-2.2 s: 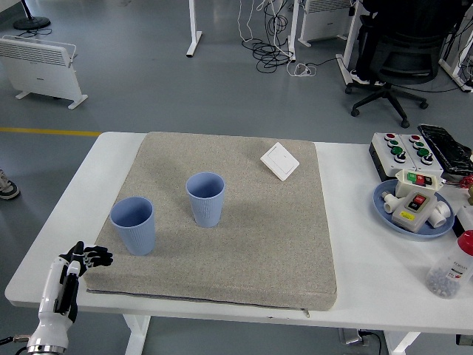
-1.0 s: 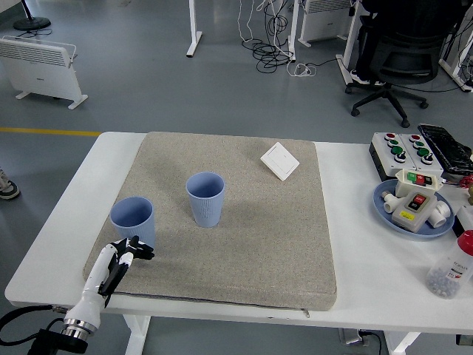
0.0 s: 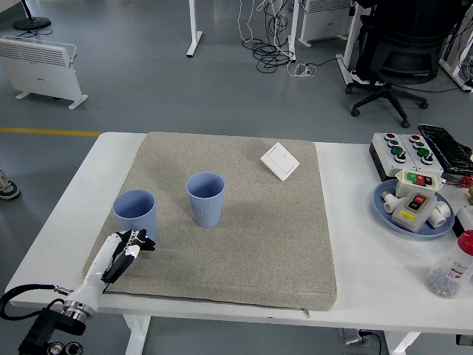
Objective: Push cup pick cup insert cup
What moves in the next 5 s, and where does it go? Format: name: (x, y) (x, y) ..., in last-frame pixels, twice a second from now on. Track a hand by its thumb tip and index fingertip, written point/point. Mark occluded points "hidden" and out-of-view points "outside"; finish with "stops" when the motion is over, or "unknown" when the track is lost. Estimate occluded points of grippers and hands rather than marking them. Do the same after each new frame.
blue ribbed cup: (137, 217) (140, 208) (145, 199) (149, 191) (151, 187) (152, 182) (151, 176) stops
white and black robot hand: (143, 231)/(154, 243) (148, 220)/(157, 232) (156, 210)/(163, 222) (158, 200)/(166, 213) (159, 193)/(167, 206) (158, 184)/(167, 198) (153, 176)/(163, 190) (141, 170)/(152, 183) (115, 146)/(131, 157) (205, 133)/(200, 124) (245, 203)/(245, 156)

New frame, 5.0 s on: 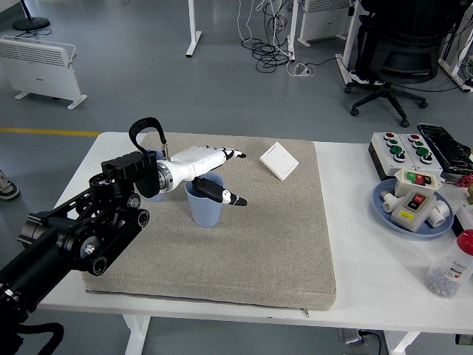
blue ribbed cup: (205, 199) (205, 199) (205, 200) (204, 199) (202, 149) (167, 133) (154, 135) (149, 136) (147, 136) (144, 134) (139, 133)
white and black robot hand: (245, 203)/(245, 156) (226, 220)/(234, 171) (214, 214)/(230, 178) (213, 210)/(225, 183) (211, 159)/(222, 129) (180, 141)/(187, 113) (168, 141)/(172, 114) (163, 141)/(166, 115) (161, 141)/(164, 115) (158, 140)/(162, 114) (153, 137)/(156, 112)

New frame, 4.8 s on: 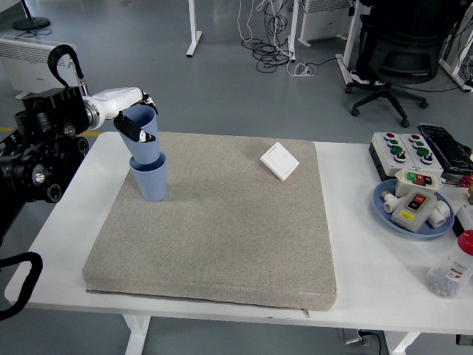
blue ribbed cup: (140, 133) (137, 132) (138, 134) (138, 139) (141, 141) (146, 152) (149, 169) stops
white and black robot hand: (154, 138)/(157, 113) (151, 136)/(153, 110) (152, 139)/(155, 114) (152, 144)/(155, 118) (154, 146)/(157, 121) (160, 148)/(159, 117) (164, 139)/(154, 98) (142, 105)/(125, 72) (78, 77)/(79, 81) (40, 93)/(63, 101) (31, 129)/(56, 131)

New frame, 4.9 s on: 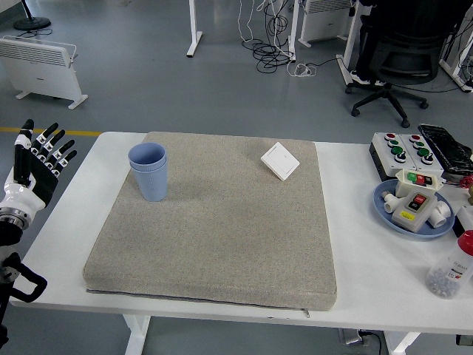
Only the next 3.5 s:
white and black robot hand: (30, 121)/(56, 125) (33, 158)/(56, 158) (33, 178)/(56, 175) (31, 185)/(54, 183) (26, 185)/(50, 182) (25, 192)/(48, 189) (21, 191)/(44, 188) (17, 189)/(41, 186)

